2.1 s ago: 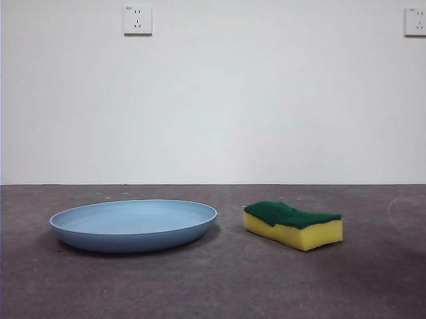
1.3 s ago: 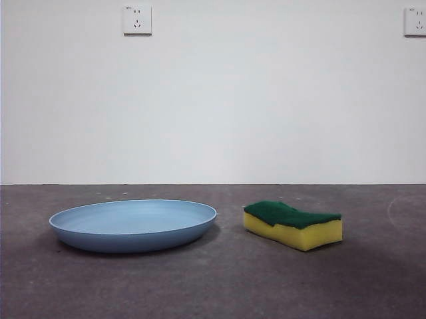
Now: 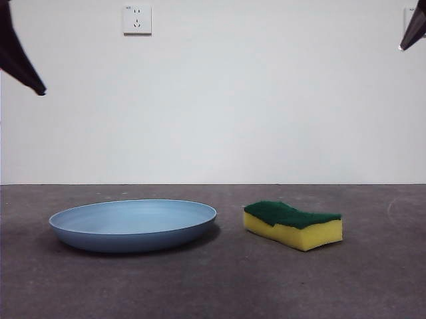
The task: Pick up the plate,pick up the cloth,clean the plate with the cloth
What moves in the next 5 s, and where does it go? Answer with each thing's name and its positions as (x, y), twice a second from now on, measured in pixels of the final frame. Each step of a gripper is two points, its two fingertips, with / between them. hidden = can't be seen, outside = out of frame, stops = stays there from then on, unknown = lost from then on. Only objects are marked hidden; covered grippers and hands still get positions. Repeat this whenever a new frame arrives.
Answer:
blue plate: (133, 225) (133, 225) (133, 225) (134, 226) (122, 165) (91, 132) (87, 129) (106, 139) (183, 154) (226, 145) (226, 141)
yellow and green sponge: (294, 225) (294, 225) (294, 225) (294, 225) (294, 225) (294, 225) (294, 223) (279, 169) (239, 110) (218, 133) (207, 140)
left gripper: (44, 94)/(0, 108) (89, 157)/(45, 168) (88, 211)/(54, 216) (78, 222)/(66, 220) (68, 142)/(61, 138) (35, 100)/(28, 96) (30, 96)/(23, 92) (53, 110)/(47, 106) (118, 130)/(112, 125) (155, 121)/(149, 117) (156, 120)/(149, 116)
right gripper: (401, 50)/(425, 77) (395, 48)/(425, 75) (395, 48)/(425, 75) (391, 44)/(425, 71) (320, 78)/(368, 104) (275, 179)/(318, 182) (278, 231)/(306, 223) (274, 179)/(286, 172) (231, 117)/(243, 109) (211, 141)/(224, 130) (200, 147)/(214, 135)

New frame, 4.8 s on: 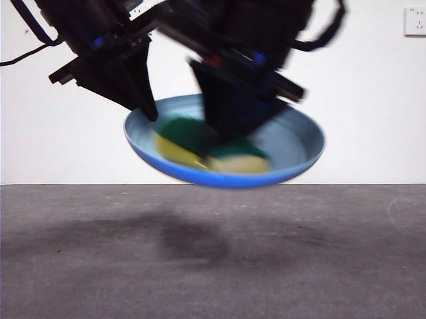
blue plate: (224, 140) (228, 142) (229, 136) (220, 128) (219, 131) (187, 177) (140, 222) (138, 226) stops
yellow and green sponge: (210, 149) (203, 129) (214, 128) (255, 141) (221, 119) (191, 65) (278, 58) (290, 65) (296, 164) (303, 215) (304, 221)
left gripper: (154, 120)/(148, 116) (157, 119)/(150, 115) (157, 114)/(151, 112) (147, 110)/(142, 111) (144, 116)/(138, 115) (120, 158)/(114, 155) (84, 210)/(78, 206) (114, 198)/(66, 201) (121, 102)/(68, 105) (113, 59)/(57, 64) (104, 62)/(47, 65)
right gripper: (203, 157)/(218, 144) (196, 136)/(209, 125) (208, 137)/(220, 126) (250, 152)/(261, 141) (213, 128)/(225, 119) (181, 73)/(194, 64) (267, 68)/(281, 57) (279, 77)/(293, 65) (288, 170)/(300, 163) (290, 226)/(313, 216) (276, 225)/(327, 220)

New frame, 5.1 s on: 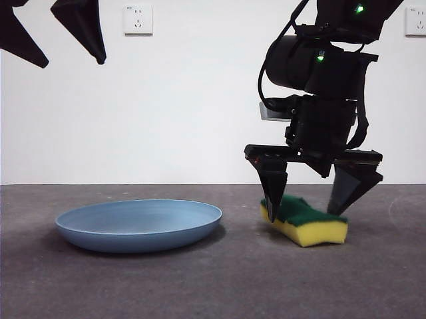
left gripper: (102, 64)/(45, 67) (80, 65)/(62, 69) (52, 75)/(49, 80) (41, 98)/(37, 104) (9, 64)/(5, 70) outside outside outside outside outside outside
right gripper: (273, 223)/(330, 219) (295, 141)/(313, 139) (340, 104)/(343, 106) (357, 96)/(360, 101) (358, 95)/(361, 100) (358, 95)/(361, 100) (361, 93)/(364, 98) (376, 83)/(379, 88) outside outside outside

